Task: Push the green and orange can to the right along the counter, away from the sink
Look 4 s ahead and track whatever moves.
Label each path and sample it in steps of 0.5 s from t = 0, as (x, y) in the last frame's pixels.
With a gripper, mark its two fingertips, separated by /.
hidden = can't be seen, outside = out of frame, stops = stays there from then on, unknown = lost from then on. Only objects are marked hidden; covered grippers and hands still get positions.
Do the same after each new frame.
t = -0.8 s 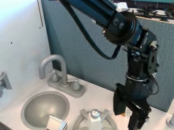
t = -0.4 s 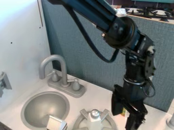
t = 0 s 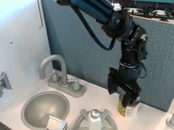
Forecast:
green and orange can: (129, 104) (129, 104) (129, 104) (129, 104) (129, 104) (132, 106) (143, 111) (152, 115) (153, 115)
black robot gripper: (111, 93)/(125, 106) (102, 84)/(115, 94) (97, 84)/(109, 93) (94, 88)/(107, 96) (94, 89)/(106, 98) (100, 92)/(112, 101) (114, 98)/(125, 107) (121, 103)/(132, 114) (118, 97)/(131, 109)

